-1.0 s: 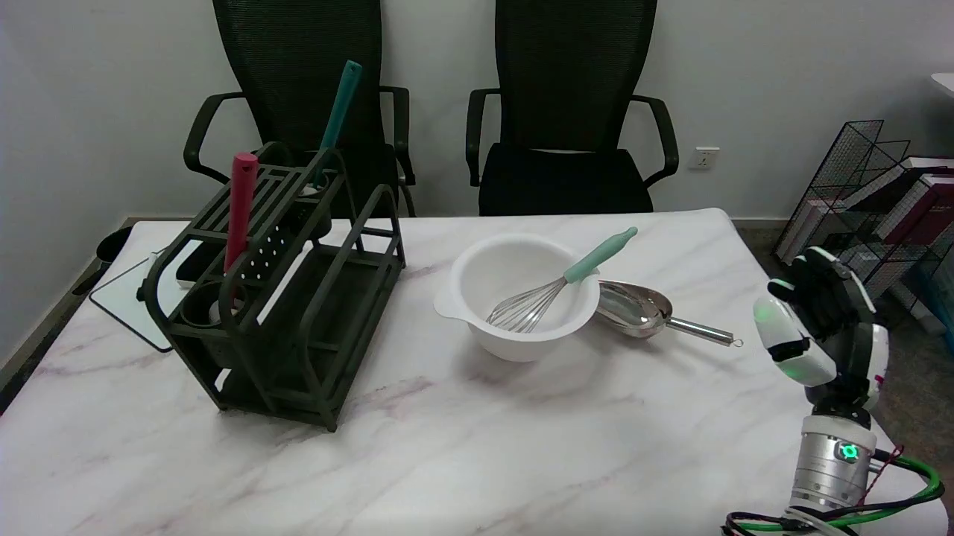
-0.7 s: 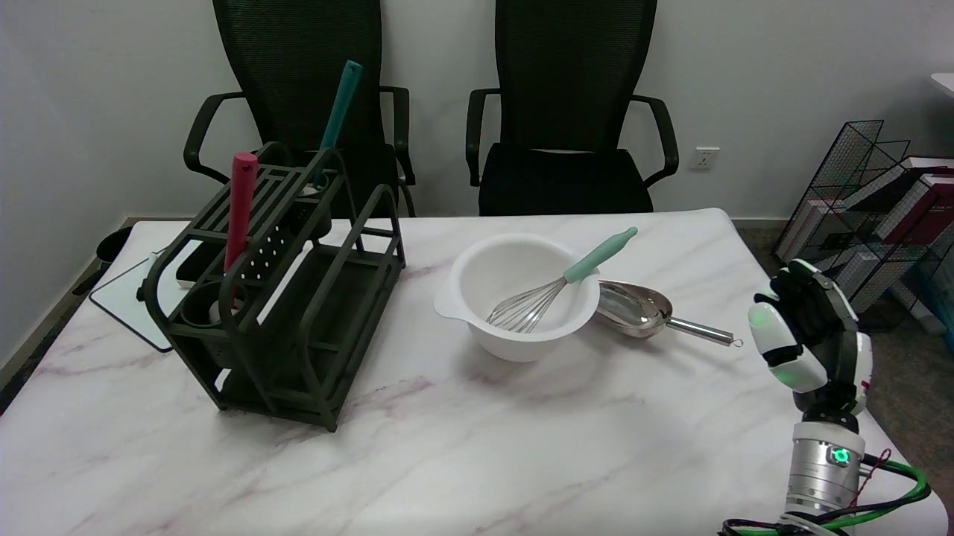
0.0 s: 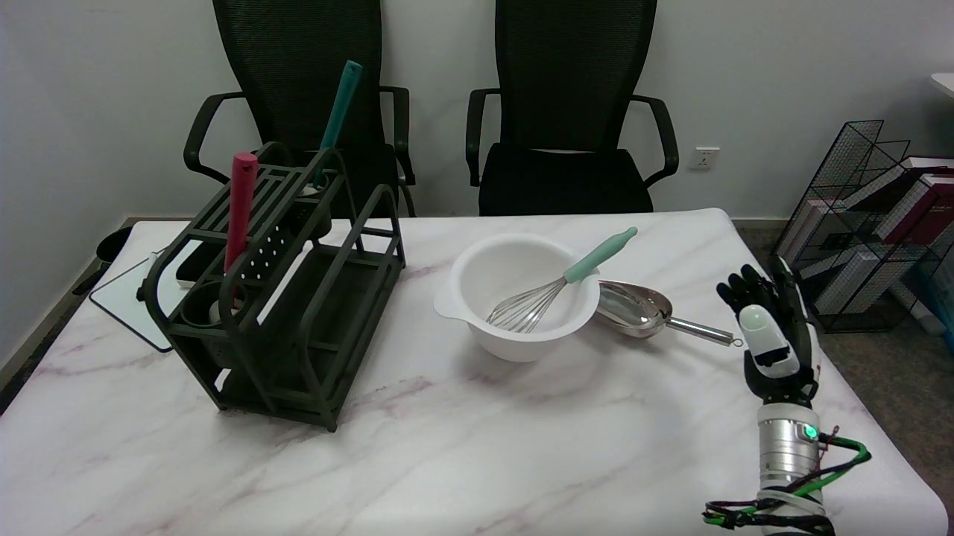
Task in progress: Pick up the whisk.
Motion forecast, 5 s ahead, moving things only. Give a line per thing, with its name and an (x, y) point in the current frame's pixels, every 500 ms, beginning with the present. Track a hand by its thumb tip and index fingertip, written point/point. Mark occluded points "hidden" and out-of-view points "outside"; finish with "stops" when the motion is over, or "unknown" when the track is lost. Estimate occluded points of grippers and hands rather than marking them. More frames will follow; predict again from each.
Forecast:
five-fingered robot hand: (751, 313)/(777, 259) (764, 274)/(749, 230) (748, 240)/(708, 207) (720, 228)/(677, 207) (691, 219)/(648, 210) (669, 213)/(627, 211) (659, 209)/(619, 206) (662, 204)/(621, 201) (667, 204)/(628, 201) (667, 203)/(627, 200) (660, 199)/(620, 198)

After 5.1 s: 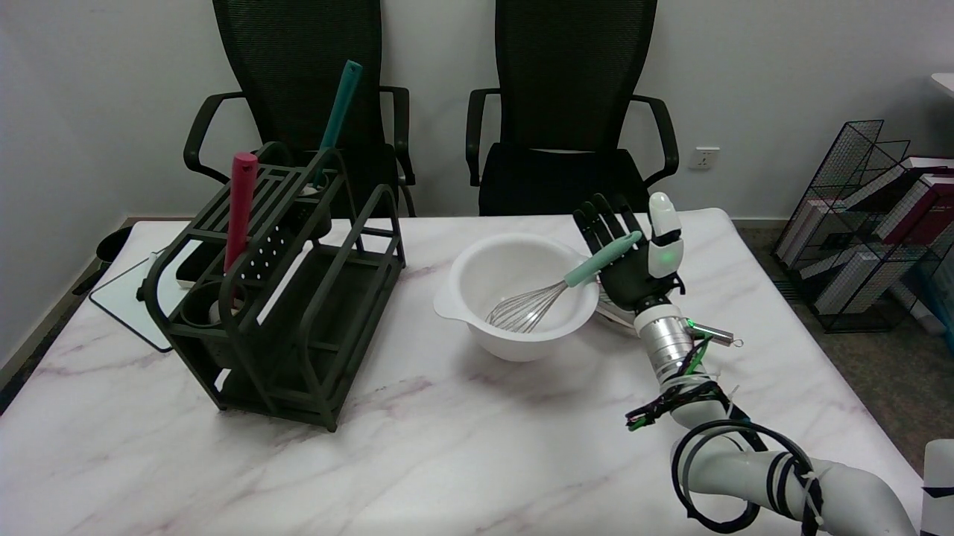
whisk with mint green handle: (563, 283) (562, 282) (558, 278) (558, 281) (560, 284) (562, 286) (563, 285) (562, 277) (558, 275) (547, 271) (562, 258)
five-fingered robot hand: (659, 198)/(619, 198) (646, 194)/(609, 191) (635, 192)/(601, 180) (632, 191)/(596, 180) (630, 194)/(599, 185) (635, 194)/(604, 192) (639, 194)/(621, 218) (644, 191)/(639, 238) (626, 191)/(620, 244) (619, 188)/(613, 240) (641, 176)/(632, 229)

